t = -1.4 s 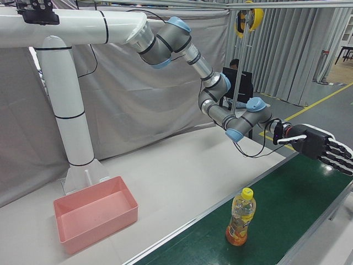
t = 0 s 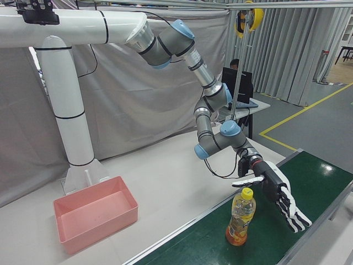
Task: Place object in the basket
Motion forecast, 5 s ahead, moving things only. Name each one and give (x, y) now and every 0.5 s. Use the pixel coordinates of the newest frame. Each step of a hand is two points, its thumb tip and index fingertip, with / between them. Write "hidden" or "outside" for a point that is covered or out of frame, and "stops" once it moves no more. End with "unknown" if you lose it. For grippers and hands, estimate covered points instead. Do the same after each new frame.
drink bottle with yellow cap: (241, 218) (241, 218) (241, 218) (239, 217) (237, 216) (214, 211) (162, 201) (115, 192) (108, 191) (102, 192) (113, 203)
five-fingered robot hand: (233, 185)/(311, 224) (227, 192)/(303, 234) (221, 198)/(296, 244) (220, 203)/(275, 237) (222, 207)/(248, 222) (201, 205)/(209, 211) (150, 192)/(152, 203) (103, 180)/(100, 196) (101, 177)/(88, 201) (99, 173)/(77, 205) (97, 162)/(78, 210)

